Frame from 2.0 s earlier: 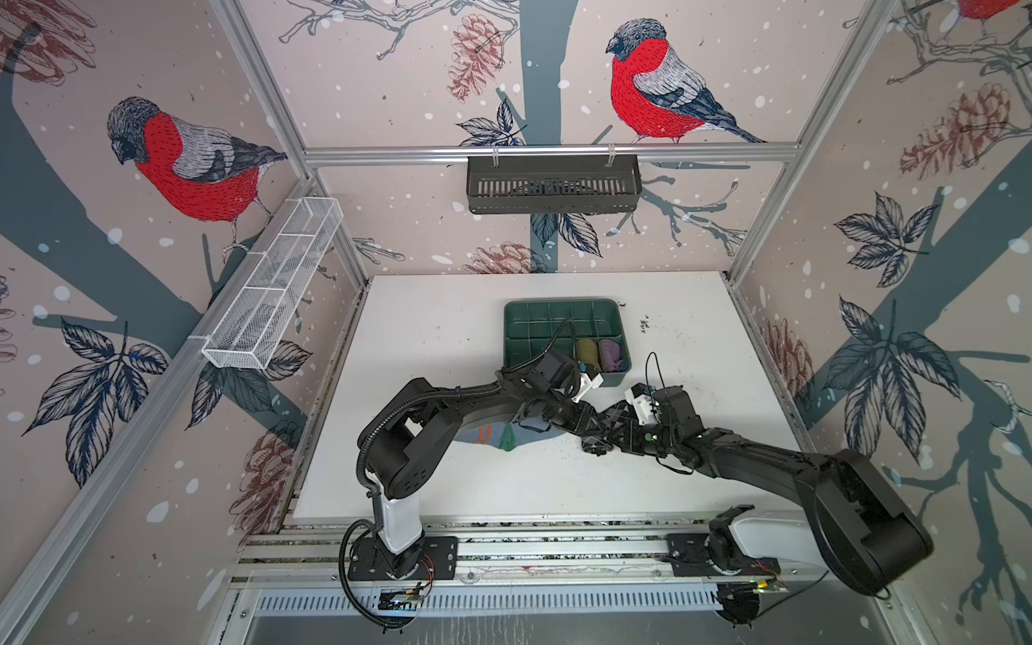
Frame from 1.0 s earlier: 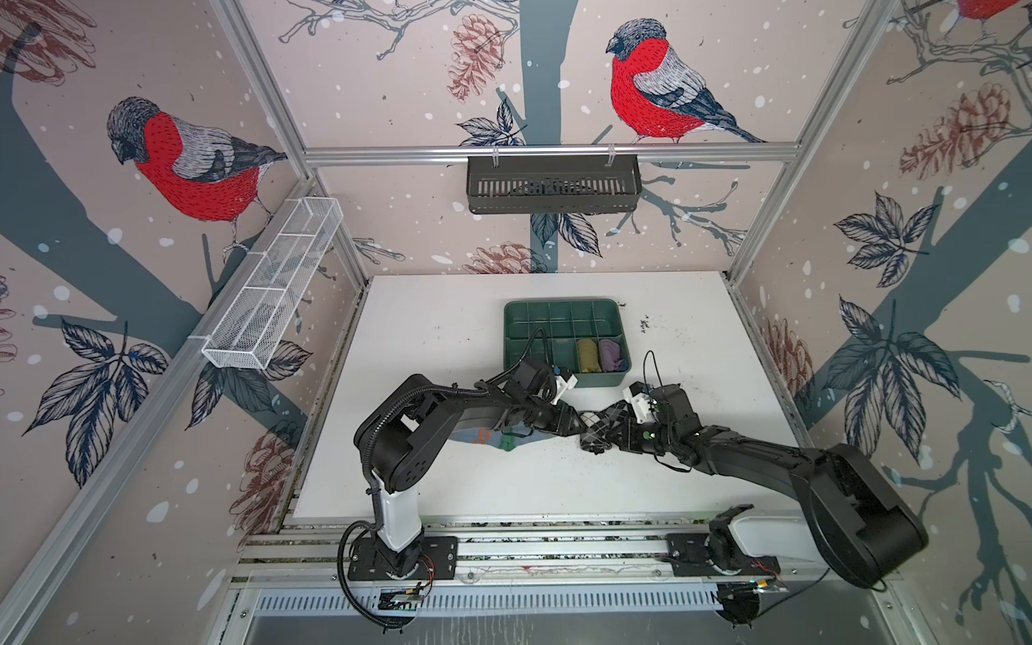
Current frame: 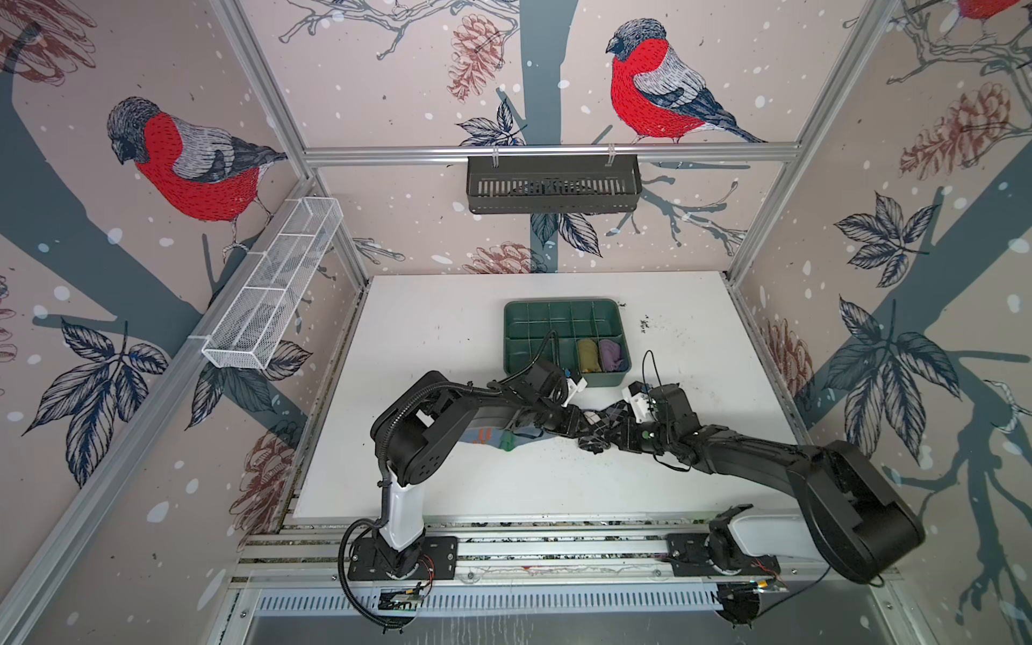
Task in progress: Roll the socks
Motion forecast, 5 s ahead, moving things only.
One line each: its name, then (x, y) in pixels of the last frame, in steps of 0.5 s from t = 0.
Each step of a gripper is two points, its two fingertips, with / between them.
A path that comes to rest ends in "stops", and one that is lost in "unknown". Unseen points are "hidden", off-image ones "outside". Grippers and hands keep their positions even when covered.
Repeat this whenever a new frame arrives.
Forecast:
robot's left gripper: (587, 431)/(593, 432) (586, 430)/(587, 430) (581, 429)/(583, 429) (580, 429)/(581, 429) (577, 428)/(578, 428) (573, 422)/(575, 422) (578, 422)/(580, 422) (576, 416)/(578, 416) (574, 415)/(575, 416) (572, 412)/(574, 413) (589, 407)/(591, 408)
robot's right gripper: (607, 434)/(607, 434) (609, 418)/(619, 420) (630, 411)/(648, 417) (628, 411)/(641, 417) (630, 417)/(632, 418) (630, 423)/(630, 423) (619, 418)/(620, 418) (622, 414)/(633, 418) (630, 407)/(632, 408) (620, 420)/(621, 421) (620, 430)/(621, 430)

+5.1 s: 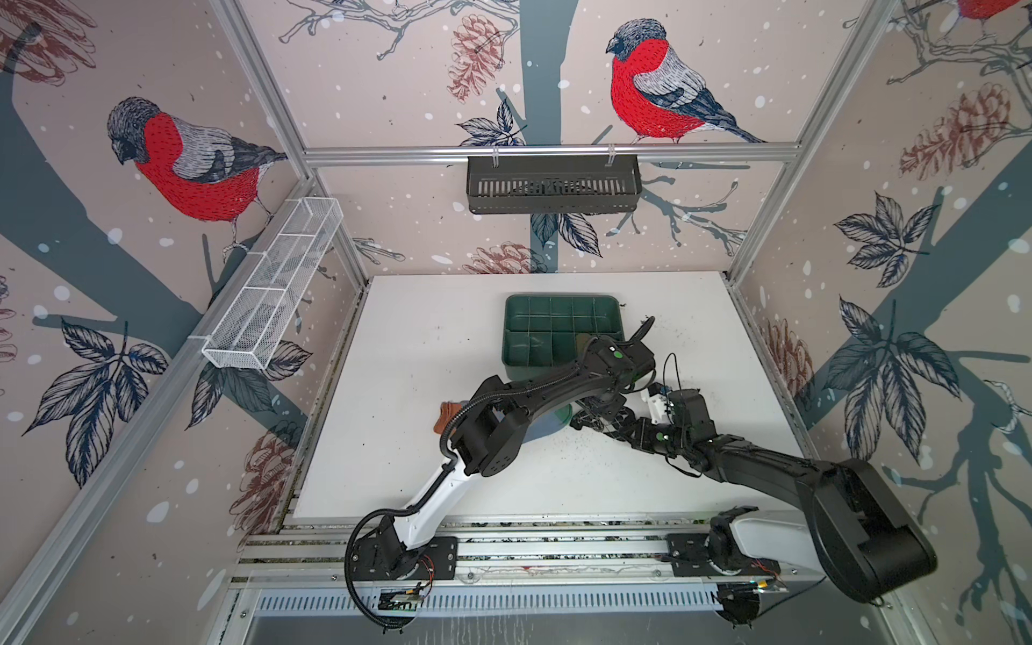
black and white argyle socks: (603, 422) (601, 422) (605, 426) (610, 424) (611, 422) (614, 422) (618, 421) (623, 421) stops
robot's left gripper: (591, 408)/(592, 409) (590, 409)/(591, 411) (593, 415)/(595, 417) (605, 420)/(611, 424) (605, 419)/(610, 421) (603, 418)/(607, 420) (604, 414)/(607, 416) (613, 414)/(617, 416) (623, 413)/(629, 416) (630, 415)/(638, 420) (624, 411)/(626, 412)
robot's right gripper: (620, 430)/(621, 430) (616, 420)/(617, 420) (605, 420)/(605, 420) (603, 417)/(603, 417) (607, 413)/(613, 417) (615, 412)/(622, 415) (632, 407)/(642, 410) stops

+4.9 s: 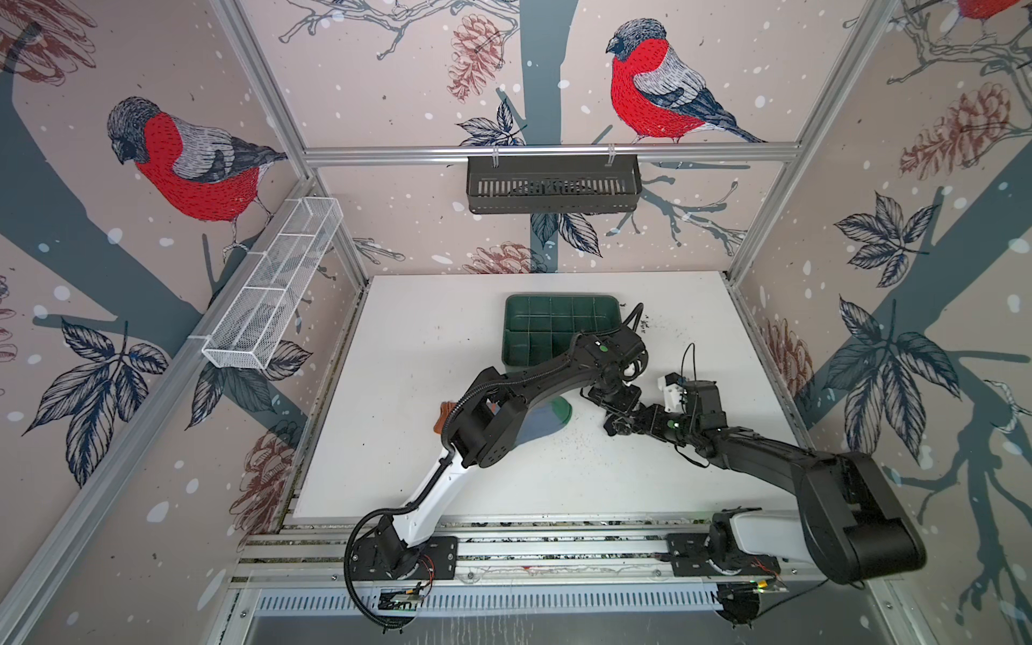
robot's left gripper: (626, 414)/(629, 415) (604, 398)/(607, 399) (622, 403)/(624, 405) (626, 411)/(633, 415) (627, 411)/(635, 415) (627, 411)/(635, 415) (630, 413)/(638, 417) (631, 415)/(640, 419) (623, 402)/(633, 406) (604, 399)/(616, 403) (588, 417)/(601, 421)
robot's right gripper: (633, 415)/(637, 416) (633, 419)/(634, 419) (630, 420)/(630, 420) (630, 421)/(630, 421) (635, 414)/(641, 417) (644, 403)/(645, 404) (641, 395)/(642, 395) (639, 405)/(640, 406) (639, 408)/(639, 408) (637, 408)/(638, 408) (621, 413)/(621, 413)

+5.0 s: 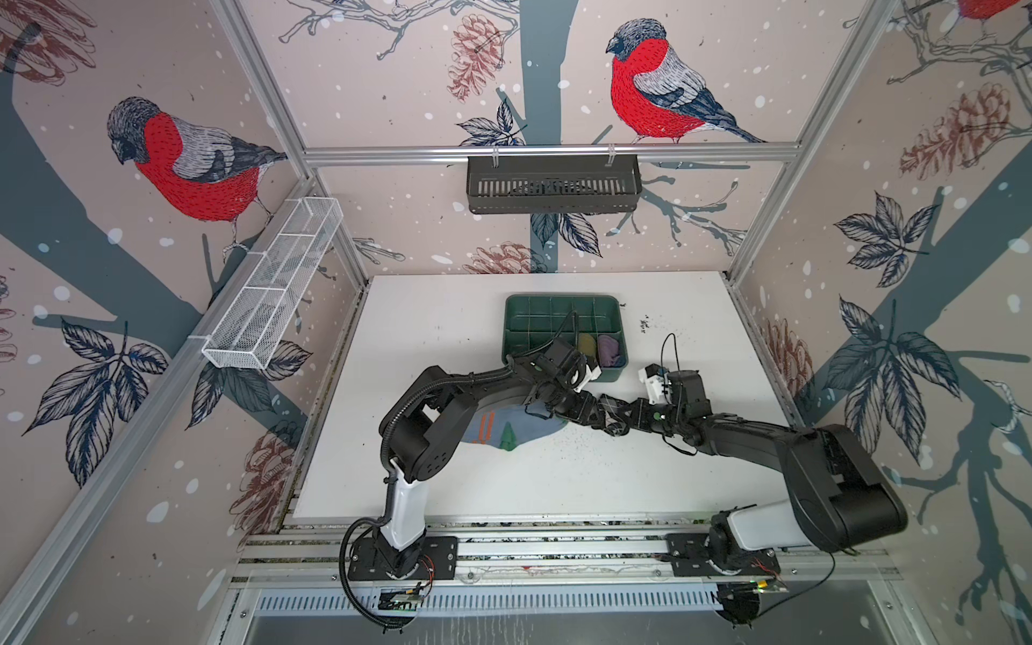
black and white argyle socks: (611, 416) (604, 430) (601, 435) (601, 435) (600, 435) (598, 434) (593, 422) (589, 376) (577, 327) (566, 342) (560, 347)
robot's left gripper: (588, 417)/(601, 421) (577, 422)/(591, 425) (577, 424)/(590, 428) (581, 428)/(594, 431) (590, 433)/(600, 436) (593, 434)/(596, 435) (589, 422)/(593, 423) (585, 363)/(589, 364) (575, 325)/(579, 326) (564, 339)/(567, 339) (556, 344)/(560, 344)
robot's right gripper: (621, 413)/(621, 413) (609, 429)/(609, 429) (609, 433)/(609, 433) (608, 434)/(608, 434) (605, 433)/(605, 433) (604, 433)/(604, 433) (619, 416)/(622, 416) (631, 387)/(634, 387) stops

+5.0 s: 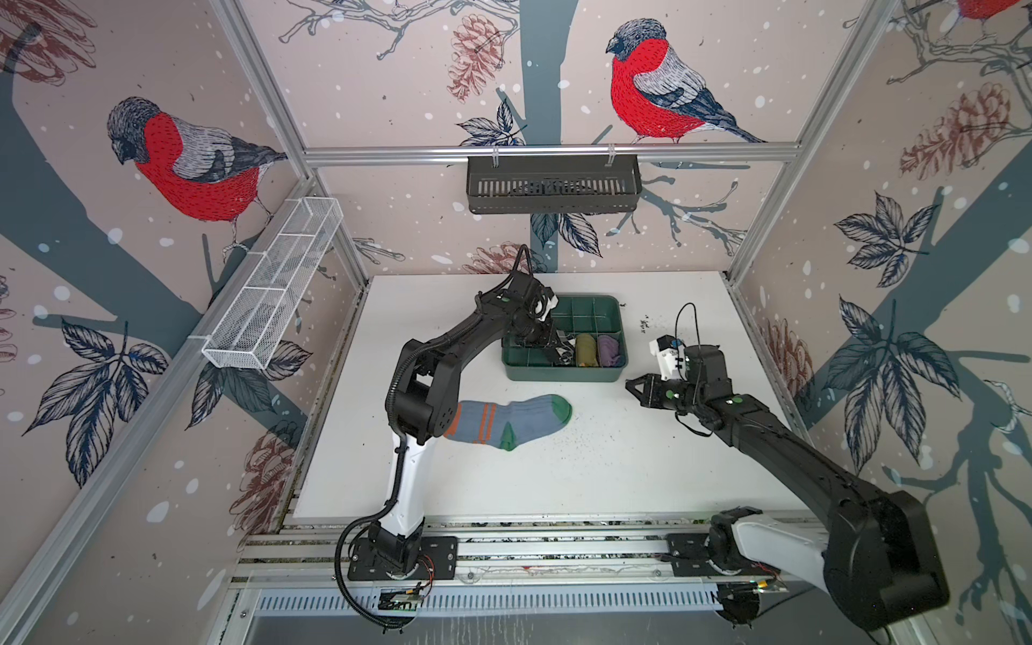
robot's left gripper: (556, 344)/(560, 344) (561, 346)/(566, 347) (561, 350)/(566, 351) (561, 351)/(569, 353) (561, 349)/(573, 352) (565, 343)/(579, 347) (565, 338)/(580, 342) (561, 321)/(572, 324) (506, 360)/(513, 361) (485, 381)/(493, 381) (489, 386)/(496, 386)
robot's right gripper: (627, 385)/(629, 385) (627, 382)/(629, 382) (627, 381)/(628, 381) (627, 382)/(629, 382) (628, 382)/(629, 382) (628, 381)/(630, 382) (628, 381)/(630, 382) (627, 381)/(628, 381) (574, 416)/(574, 416) (534, 416)/(534, 416) (557, 421)/(557, 421)

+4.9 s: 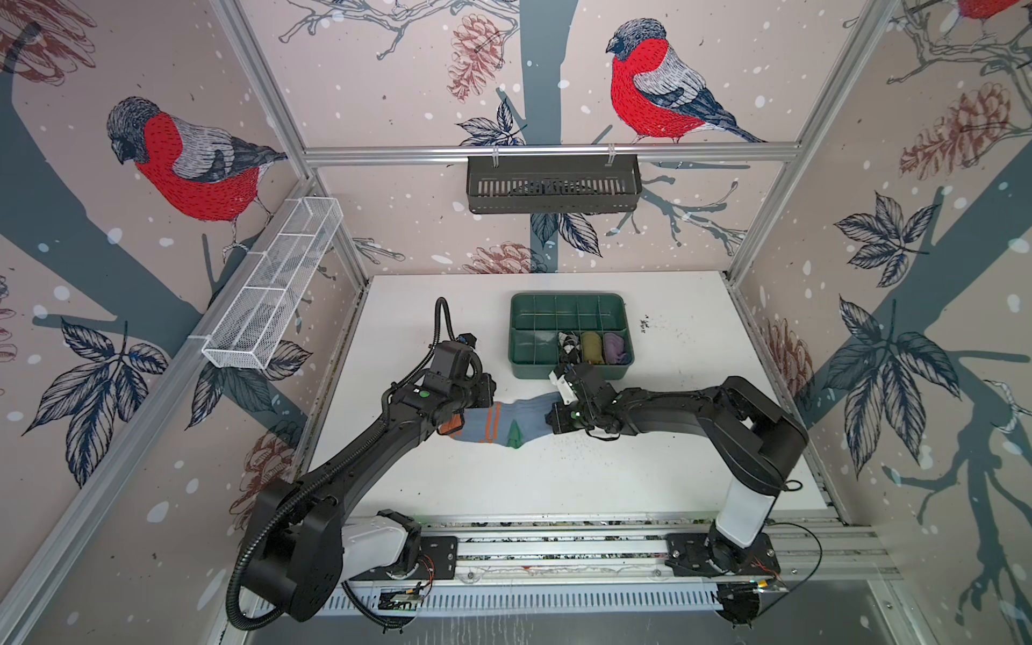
blue socks with orange and green trim: (510, 422) (541, 424) (558, 426) (561, 426) (561, 426) (561, 426) (559, 426) (558, 426) (565, 427) stops
robot's left gripper: (486, 386)/(494, 386) (499, 404)/(506, 403) (513, 411)/(520, 411) (509, 419)/(519, 419) (492, 409)/(509, 409) (492, 418)/(507, 419) (502, 419)/(505, 420) (510, 416)/(512, 416) (531, 412)/(532, 412) stops
robot's right gripper: (550, 419)/(550, 419) (585, 425)/(585, 425) (607, 410)/(612, 410) (624, 417)/(629, 418) (612, 421)/(616, 421) (610, 420)/(615, 420) (605, 422)/(609, 422) (570, 424)/(572, 423) (565, 431)/(566, 431) (569, 422)/(571, 422) (576, 432)/(577, 432)

